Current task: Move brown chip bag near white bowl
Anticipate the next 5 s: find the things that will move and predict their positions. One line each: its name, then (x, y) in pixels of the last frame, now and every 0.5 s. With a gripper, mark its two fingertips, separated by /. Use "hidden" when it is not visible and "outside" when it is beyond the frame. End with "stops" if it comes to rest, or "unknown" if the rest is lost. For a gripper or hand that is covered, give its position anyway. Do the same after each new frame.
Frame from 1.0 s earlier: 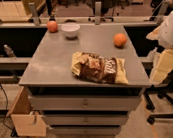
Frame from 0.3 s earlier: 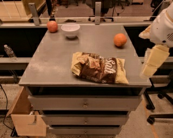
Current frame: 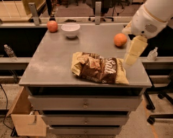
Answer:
brown chip bag: (99, 68) (99, 68) (99, 68) (99, 68) (100, 67) (101, 65) (102, 58) (102, 52) (101, 49) (99, 44) (97, 41)
robot gripper with yellow fingers: (126, 67)/(122, 32) (102, 57)/(103, 28) (88, 59)/(91, 34) (83, 65)/(86, 44) (85, 66)/(87, 52) (87, 63)/(89, 55) (90, 53)/(92, 47) (91, 46)/(93, 41) (90, 42)/(92, 38) (89, 36)/(91, 32) (87, 34)/(89, 30)

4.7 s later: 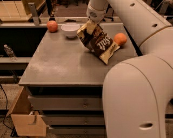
brown chip bag: (98, 42) (96, 40) (94, 39) (92, 37) (89, 36) (88, 37) stops
robot gripper with yellow fingers: (89, 34)/(90, 31) (87, 33)/(88, 29) (84, 32)/(86, 28) (82, 30)/(83, 27) (79, 30)/(81, 26) (78, 30)/(80, 27) (78, 31)/(79, 27) (77, 32)/(79, 28) (74, 35)/(77, 27) (72, 38)/(77, 23) (73, 37)/(78, 21)

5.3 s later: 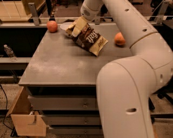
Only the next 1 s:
robot gripper with yellow fingers: (74, 36)/(79, 20) (79, 42)/(83, 24) (84, 47)/(88, 27)

